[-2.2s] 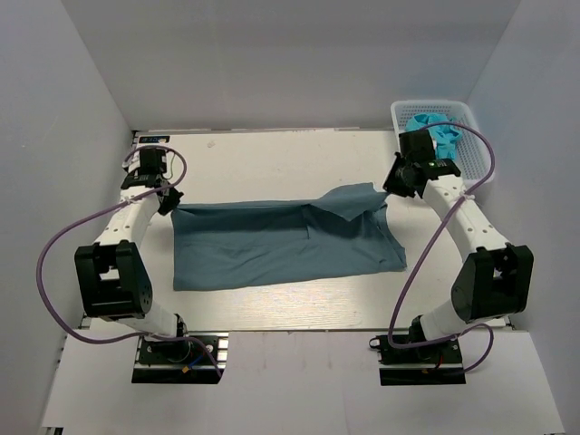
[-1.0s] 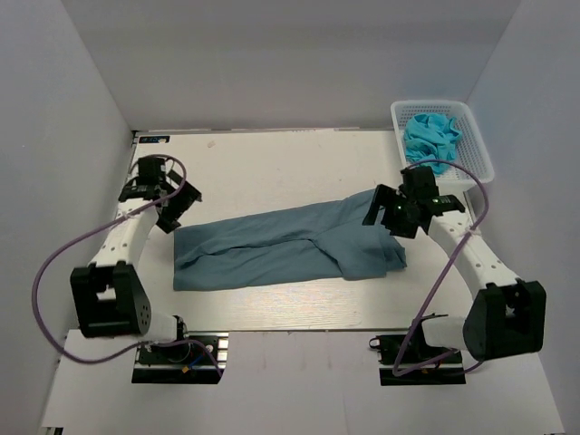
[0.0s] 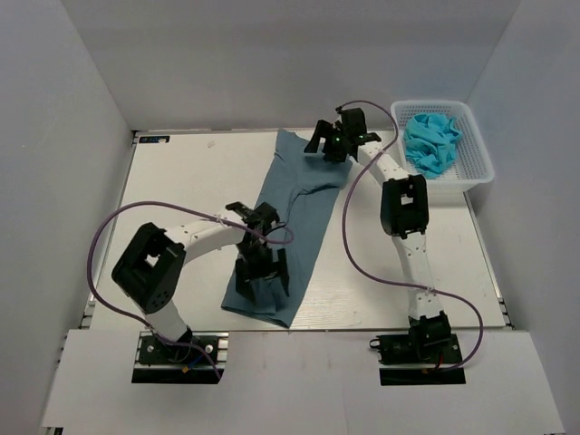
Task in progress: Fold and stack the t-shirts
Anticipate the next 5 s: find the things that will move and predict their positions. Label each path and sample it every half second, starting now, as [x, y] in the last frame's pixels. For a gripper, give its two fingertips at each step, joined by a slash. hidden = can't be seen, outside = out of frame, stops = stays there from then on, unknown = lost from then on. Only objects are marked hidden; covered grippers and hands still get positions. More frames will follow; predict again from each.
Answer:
grey-blue t-shirt: [288, 227] [288, 227] [289, 226] [300, 214] [311, 203] [311, 203] [311, 203] [311, 205] [312, 202] [312, 184] [312, 180]
robot's left gripper: [257, 303]/[287, 294] [244, 262]/[274, 256] [217, 269]/[244, 255] [228, 276]/[255, 264] [260, 273]/[285, 266] [276, 289]/[294, 288] [287, 289]/[287, 289] [282, 292]/[282, 292] [289, 265]/[289, 265] [283, 202]/[283, 202] [279, 183]/[279, 183]
robot's right gripper: [306, 151]/[324, 157] [310, 135]/[334, 139] [295, 226]/[319, 225] [308, 201]/[331, 205] [326, 193]/[350, 195] [343, 272]/[366, 278] [341, 281]/[354, 285] [349, 288]/[349, 288] [348, 266]/[348, 266] [339, 194]/[339, 194] [339, 178]/[339, 178]

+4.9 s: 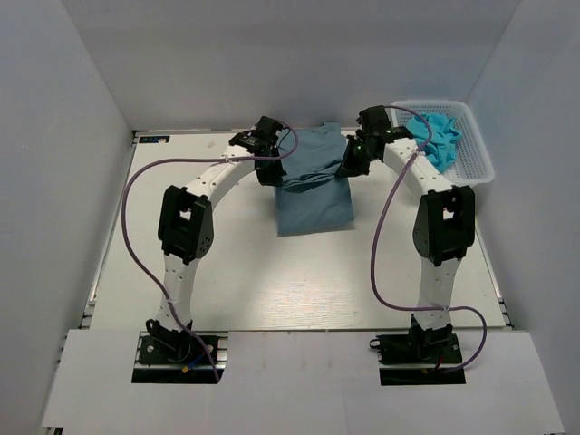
grey-blue t-shirt: [312, 180] [312, 179] [312, 177] [311, 177] [312, 178] [316, 187] [320, 196] [322, 206] [321, 210] [317, 205] [315, 204]
robot's left gripper: [279, 184]/[279, 184] [283, 179]/[283, 179] [271, 177]/[287, 172] [243, 160]/[267, 150] [269, 230]/[290, 224] [287, 229]/[287, 229] [283, 256]/[283, 256] [287, 239]/[287, 239] [285, 195]/[285, 195] [271, 183]/[271, 183] [249, 190]/[273, 180]
robot's right gripper: [338, 175]/[338, 175] [344, 185]/[344, 185] [336, 172]/[340, 174] [335, 153]/[353, 165] [342, 213]/[361, 224] [346, 221]/[346, 221] [355, 249]/[355, 249] [365, 239]/[365, 239] [363, 183]/[363, 183] [346, 167]/[346, 167] [328, 153]/[346, 164]

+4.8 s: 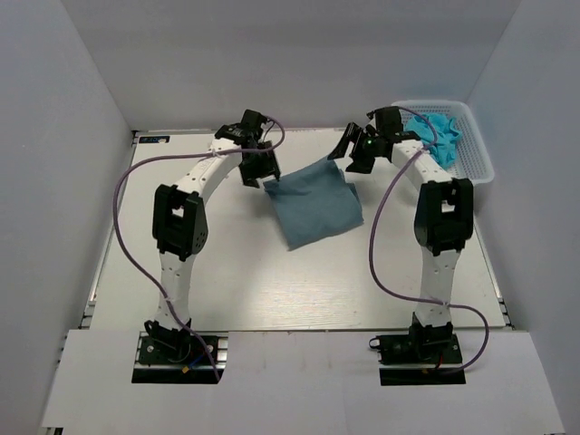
grey-blue t-shirt: [315, 203] [315, 205] [319, 210] [322, 215] [324, 217] [326, 216] stops
robot's left gripper: [259, 185]/[276, 179] [257, 204]/[281, 194] [266, 206]/[290, 196] [266, 184]/[289, 176] [279, 185]/[291, 182] [291, 181]/[291, 181] [299, 172]/[299, 172] [308, 171]/[308, 171] [298, 180]/[319, 177] [289, 188]/[311, 186] [305, 204]/[305, 204]
robot's right gripper: [330, 158]/[346, 169] [331, 168]/[350, 177] [328, 205]/[346, 213] [330, 215]/[351, 221] [340, 179]/[360, 185] [347, 187]/[347, 187] [360, 186]/[360, 186] [374, 199]/[374, 199] [366, 196]/[384, 207] [366, 175]/[388, 186] [367, 182]/[390, 192]

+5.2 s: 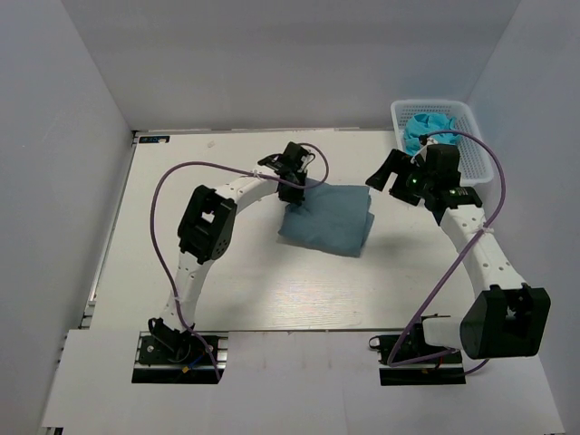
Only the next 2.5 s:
grey-blue t-shirt: [328, 218] [235, 183] [194, 162] [182, 160] [175, 160] [169, 160]
robot's left gripper: [297, 203]/[297, 203] [204, 169]/[204, 169] [160, 138]/[160, 138] [146, 146]/[146, 146] [131, 137]/[158, 137] [225, 162]/[253, 159]
robot's right gripper: [368, 181]/[390, 191] [366, 177]/[388, 188] [360, 159]/[381, 170] [356, 159]/[376, 171] [356, 159]/[375, 171] [365, 197]/[387, 207]

